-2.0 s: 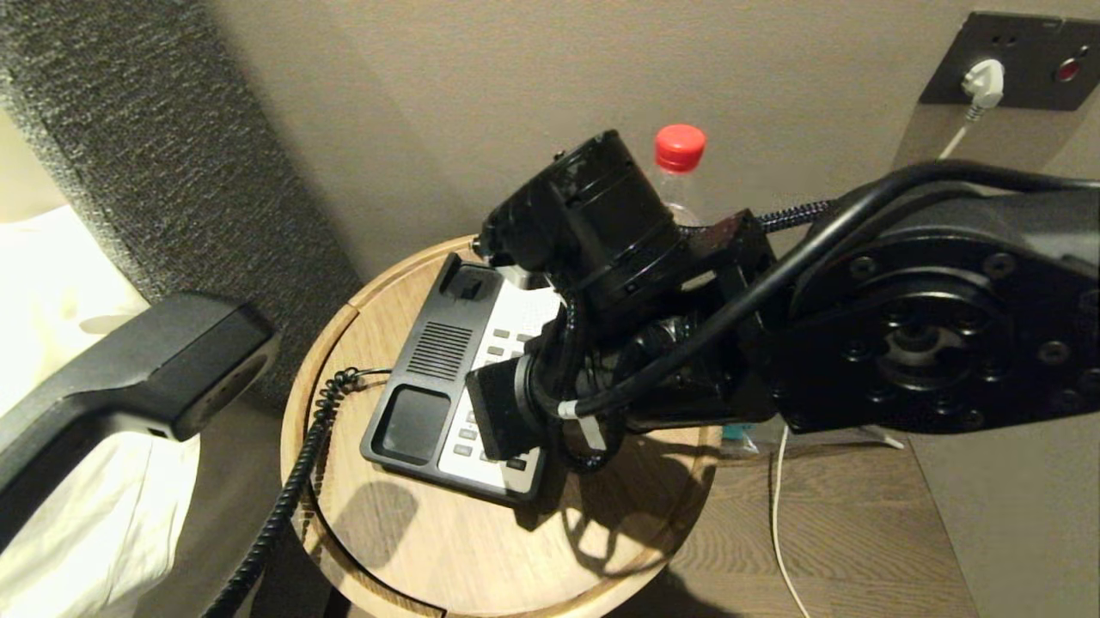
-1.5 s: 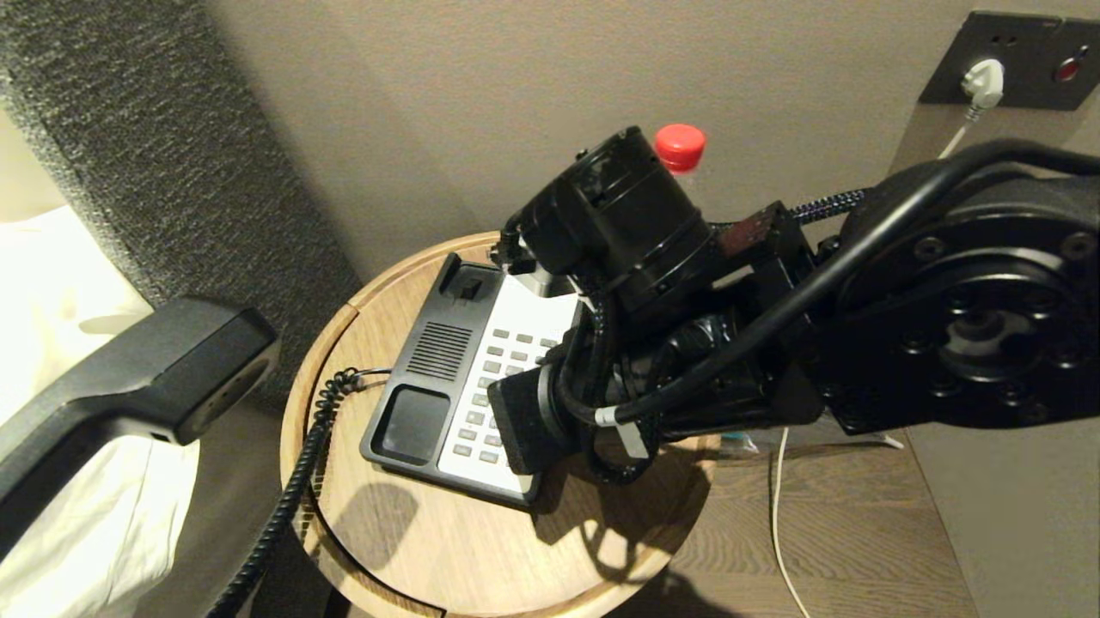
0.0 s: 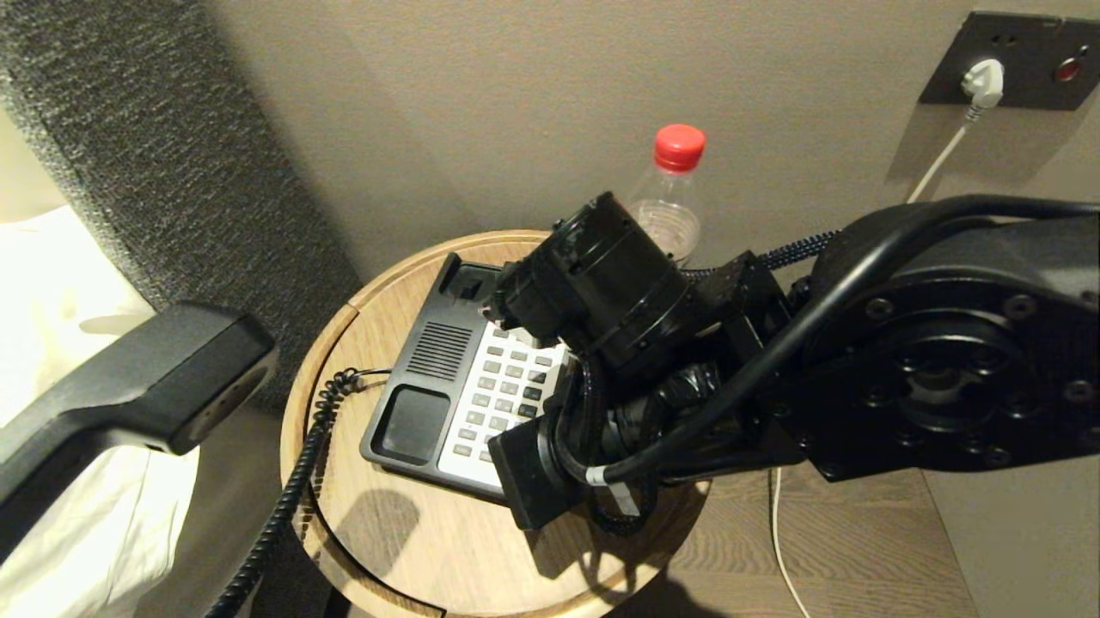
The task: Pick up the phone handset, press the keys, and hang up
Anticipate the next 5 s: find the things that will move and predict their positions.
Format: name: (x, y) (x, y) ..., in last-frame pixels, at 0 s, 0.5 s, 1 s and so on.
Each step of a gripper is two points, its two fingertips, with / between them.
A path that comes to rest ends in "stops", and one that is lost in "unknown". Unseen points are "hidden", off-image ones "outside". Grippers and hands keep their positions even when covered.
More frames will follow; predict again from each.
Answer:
black phone handset: (46, 481) (46, 484) (46, 488) (46, 491) (46, 494) (46, 493) (47, 495) (48, 496) (49, 502) (76, 526) (157, 536)
right gripper: (516, 446)/(516, 438) (526, 441)/(526, 432) (536, 436)/(536, 427) (544, 431)/(544, 423) (526, 440)/(526, 431) (515, 442)/(515, 433) (513, 445)/(513, 437) (511, 450)/(511, 441) (526, 425)/(526, 417) (593, 389)/(593, 379) (714, 328)/(715, 316)

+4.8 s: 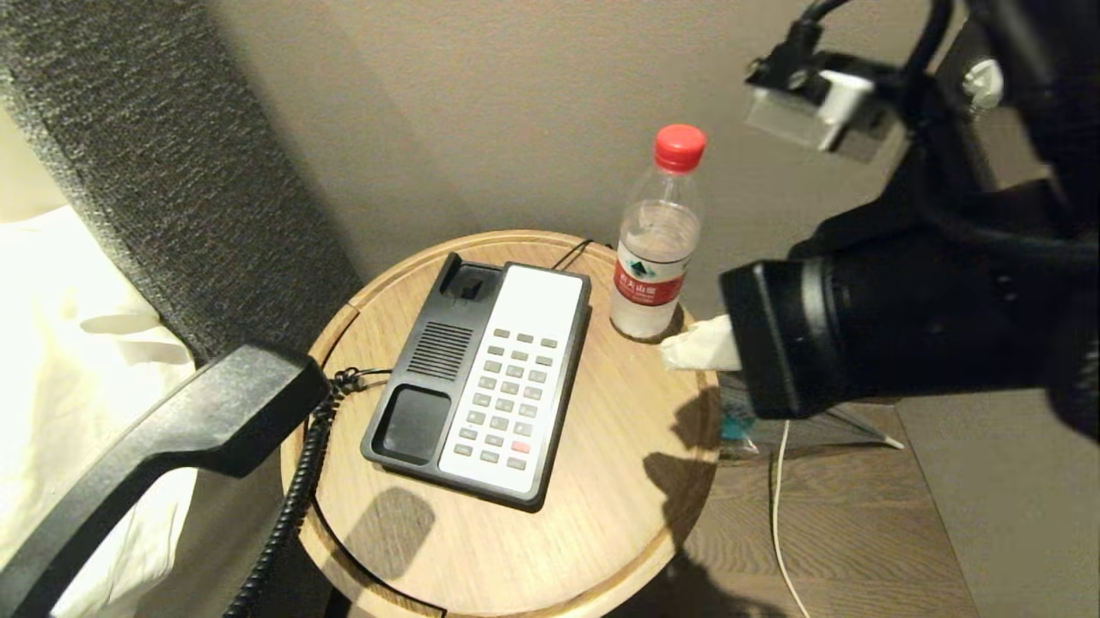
black phone handset: (107, 546) (232, 513) (328, 364) (398, 346) (430, 345) (434, 351) stops
left gripper: outside (228, 558)/(154, 532) (347, 354)/(289, 347) (410, 342)/(358, 334) (442, 347)/(394, 339) (448, 355)/(400, 348) (457, 367)/(397, 356) (455, 371)/(387, 358) (435, 364)/(373, 353) (353, 371)/(307, 362) (203, 395)/(184, 388)
right gripper: (663, 357)/(663, 345) (785, 287)/(787, 275) (835, 271)/(837, 259) (868, 263)/(869, 251) (884, 263)/(886, 251) (882, 270)/(884, 258) (876, 277)/(878, 265) (872, 291)/(874, 279) (869, 314)/(871, 302) (821, 340)/(822, 328) (706, 378)/(706, 366)

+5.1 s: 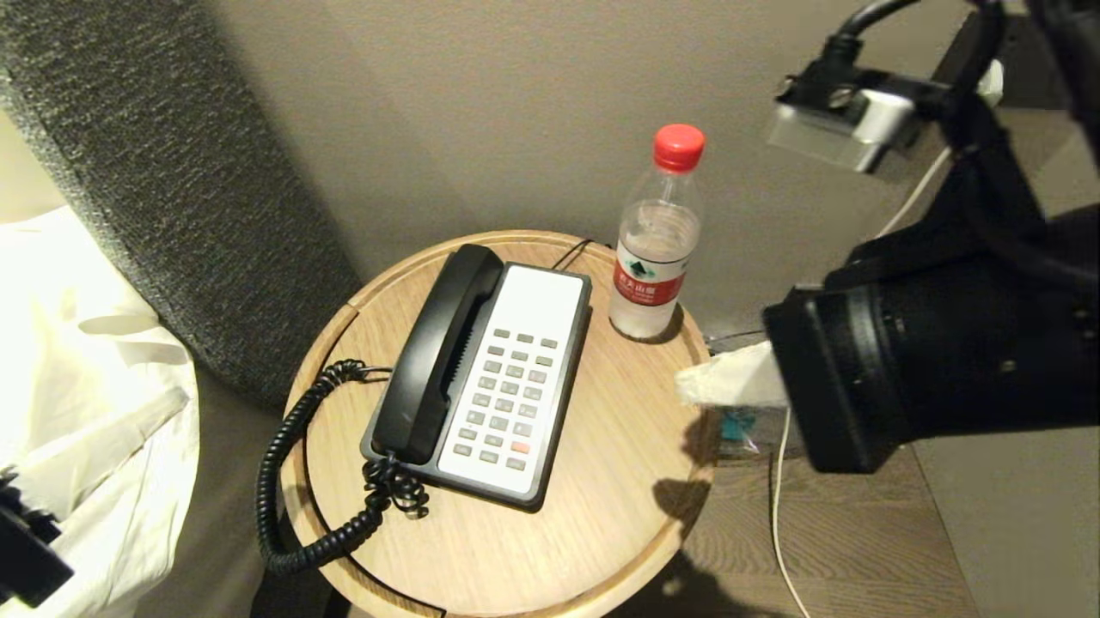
left gripper: (186, 398)/(170, 391) (162, 429)/(148, 422) (144, 452)/(132, 445) (144, 453)/(132, 446) (144, 454)/(132, 447) (145, 459)/(133, 452) (146, 463)/(134, 456) (146, 464)/(134, 457) (146, 467)/(134, 460) (149, 472)/(137, 465) (156, 486)/(144, 479)
right gripper: (679, 390)/(679, 378) (592, 424)/(592, 414) (522, 448)/(522, 439) (517, 445)/(517, 437) (516, 445)/(516, 436) (515, 446)/(515, 437) (513, 450)/(513, 441) (512, 447)/(512, 439) stops

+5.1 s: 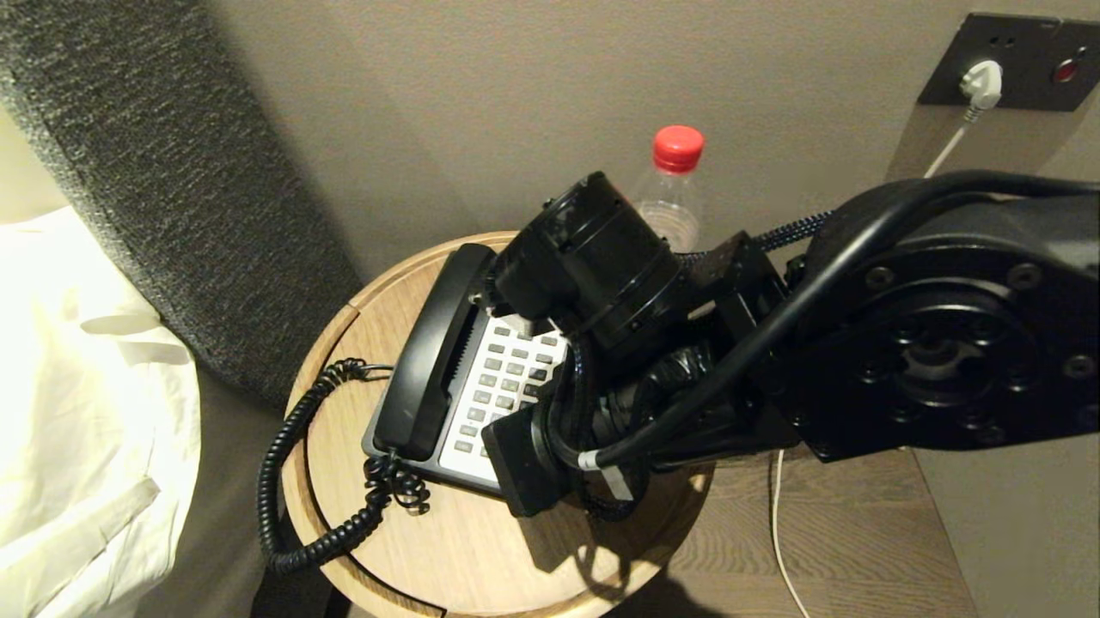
left gripper: (156, 488)/(144, 481) (155, 489)/(143, 482) (154, 491)/(142, 485) (132, 525)/(119, 519) (109, 546)/(95, 539) outside outside outside outside outside outside
right gripper: (511, 441)/(511, 433) (511, 446)/(511, 438) (511, 438)/(511, 430) (552, 370)/(553, 360) (657, 227)/(660, 214) (839, 164)/(842, 150) (1026, 170)/(1028, 156) outside outside outside outside

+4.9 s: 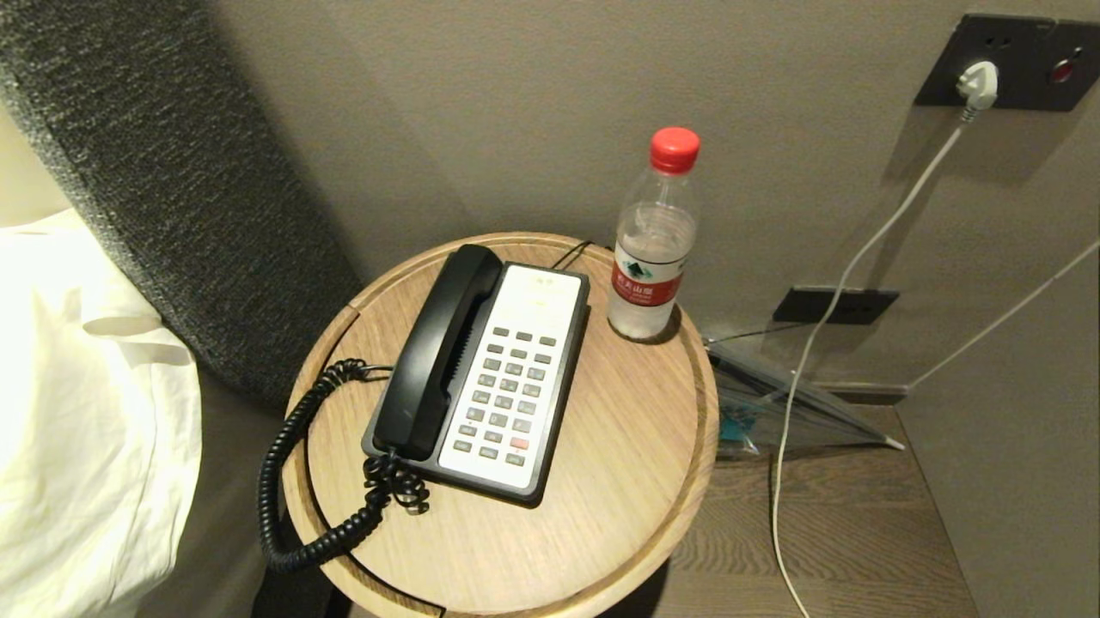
black phone handset: (437, 354) (437, 354) (437, 354) (437, 354) (437, 354) (437, 354) (440, 354) (451, 358) (462, 367) (469, 375) (473, 383)

